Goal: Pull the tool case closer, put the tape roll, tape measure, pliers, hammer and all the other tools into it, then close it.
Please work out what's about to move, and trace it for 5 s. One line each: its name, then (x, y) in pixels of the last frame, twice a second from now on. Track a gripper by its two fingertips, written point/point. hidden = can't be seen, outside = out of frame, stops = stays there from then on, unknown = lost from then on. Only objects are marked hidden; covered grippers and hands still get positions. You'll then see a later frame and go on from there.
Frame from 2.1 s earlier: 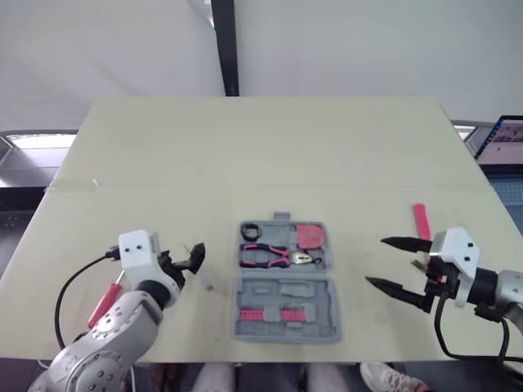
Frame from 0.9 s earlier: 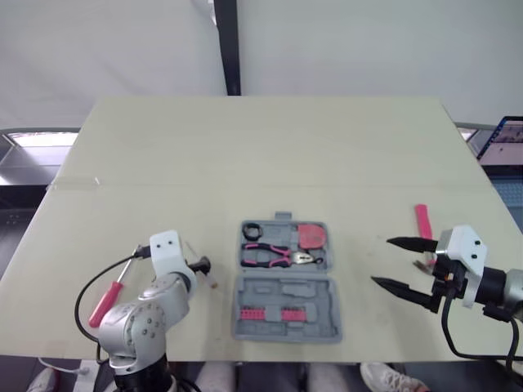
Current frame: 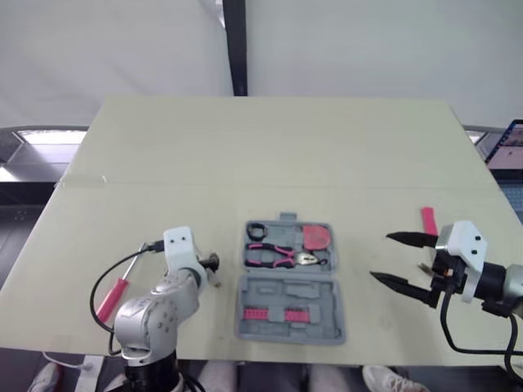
clear voltage tester screwdriver: (207, 268) (203, 266) (194, 246) (212, 269) (234, 274) (249, 273) (265, 273) (275, 275) (281, 279) stops
left gripper: (186, 265)/(215, 256) (197, 261)/(203, 259) (196, 236)/(203, 238) (223, 257)/(228, 264) (243, 267)/(246, 276) (254, 268)/(256, 275) (265, 268)/(266, 275) (274, 272)/(274, 278) (281, 278)/(280, 285) (282, 276)/(282, 287) (282, 274)/(283, 290)
right gripper: (385, 235)/(369, 272) (381, 237)/(365, 274) (377, 243)/(362, 279) (372, 260)/(360, 299) (370, 261)/(359, 302) (371, 265)/(360, 306) (372, 269)/(362, 310) stops

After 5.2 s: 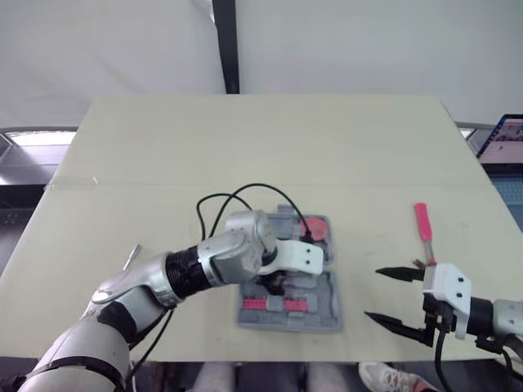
left gripper: (283, 273)/(284, 291) (303, 252)/(304, 260) (290, 261)/(293, 265) (279, 266)/(282, 270) (277, 269)/(280, 272) (277, 271)/(279, 274) (278, 273)/(280, 276) (279, 274)/(281, 278) (280, 276)/(282, 279) (238, 250)/(248, 257) (184, 266)/(209, 279)

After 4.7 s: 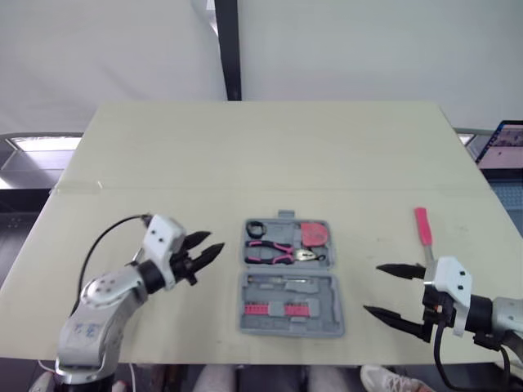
pink-handled hammer: (427, 241) (427, 241) (427, 241) (427, 239) (428, 238) (429, 238) (428, 237) (430, 235) (391, 254) (353, 274) (323, 282)
left gripper: (211, 233)/(226, 243) (166, 288)/(199, 303) (183, 290)/(212, 310) (212, 289)/(229, 329) (221, 282)/(237, 327) (226, 274)/(244, 318) (226, 277)/(244, 321) (226, 278)/(244, 323) (212, 278)/(230, 321) (198, 278)/(216, 319) (188, 282)/(207, 323)
right gripper: (376, 267)/(363, 305) (374, 278)/(360, 316) (375, 271)/(360, 307) (404, 269)/(375, 292) (427, 261)/(397, 270) (448, 250)/(418, 248) (445, 259)/(418, 259) (436, 256)/(430, 256) (412, 265)/(408, 269) (388, 275)/(386, 282) (352, 282)/(350, 288)

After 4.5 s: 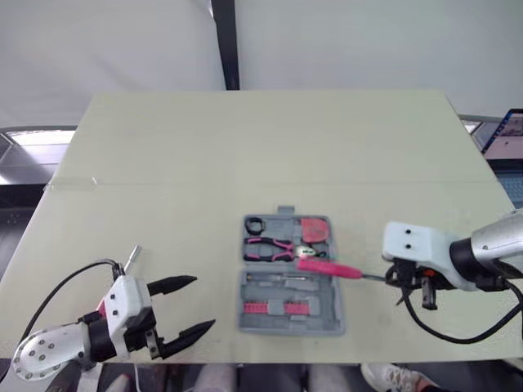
pink-handled hammer: (353, 274) (323, 282) (294, 291) (285, 293) (282, 293) stops
pink-handled screwdriver: (112, 290) (108, 291) (105, 292) stops
left gripper: (198, 278)/(216, 319) (188, 282)/(207, 323) (178, 287)/(198, 327) (179, 289)/(198, 328) (181, 289)/(201, 329) (182, 290)/(202, 330) (183, 292)/(202, 333) (186, 294)/(205, 335) stops
right gripper: (388, 275)/(386, 282) (352, 282)/(350, 288) (316, 288)/(315, 295) (306, 290)/(306, 297) (304, 290)/(303, 297) (303, 288)/(302, 298) (298, 284)/(299, 302) (276, 288)/(276, 293) stops

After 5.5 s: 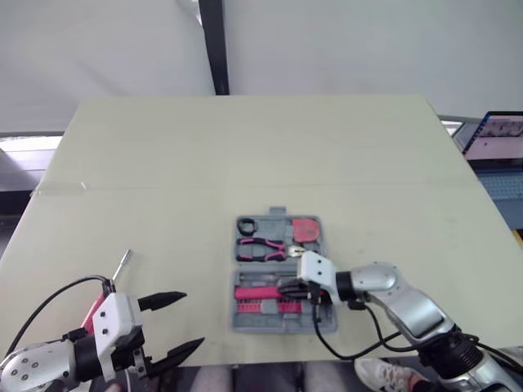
pink-handled screwdriver: (102, 294) (104, 298) (105, 299) (106, 299) (111, 295) (112, 293) (113, 291) (114, 291) (114, 291) (110, 294) (110, 294)
left gripper: (187, 294)/(205, 337) (187, 295)/(205, 338) (187, 295)/(205, 338) (188, 293)/(206, 336) (189, 286)/(209, 325) (177, 293)/(202, 322) (165, 300)/(196, 320) (152, 302)/(185, 314) (87, 314)/(125, 322) (87, 283)/(123, 289) (102, 287)/(135, 291)
right gripper: (277, 287)/(277, 292) (276, 290)/(276, 294) (276, 292)/(276, 296) (281, 291)/(282, 295) (305, 278)/(305, 285) (332, 276)/(330, 300) (360, 274)/(355, 315) (364, 266)/(358, 318) (364, 265)/(359, 315) (361, 261)/(356, 311) (363, 260)/(357, 309)

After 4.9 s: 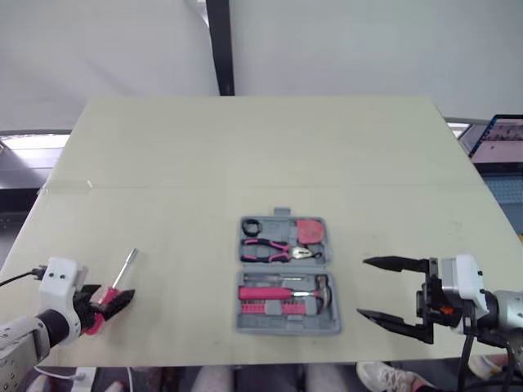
pink-handled screwdriver: (110, 294) (111, 293) (114, 290) (116, 290) (164, 285) (217, 291) (255, 311) (272, 319) (278, 319) (284, 321) (288, 322)
left gripper: (101, 285)/(135, 289) (103, 295)/(135, 299) (106, 290)/(137, 296) (111, 289)/(127, 293) (162, 279)/(171, 287) (213, 285)/(219, 296) (250, 308)/(253, 318) (269, 317)/(269, 326) (276, 316)/(276, 325) (282, 317)/(282, 327) (287, 316)/(287, 325)
right gripper: (362, 261)/(356, 310) (367, 258)/(360, 306) (368, 259)/(361, 307) (369, 260)/(361, 308) (375, 259)/(367, 306) (380, 261)/(372, 307) (385, 269)/(378, 317) (389, 275)/(386, 325) (390, 276)/(389, 327) stops

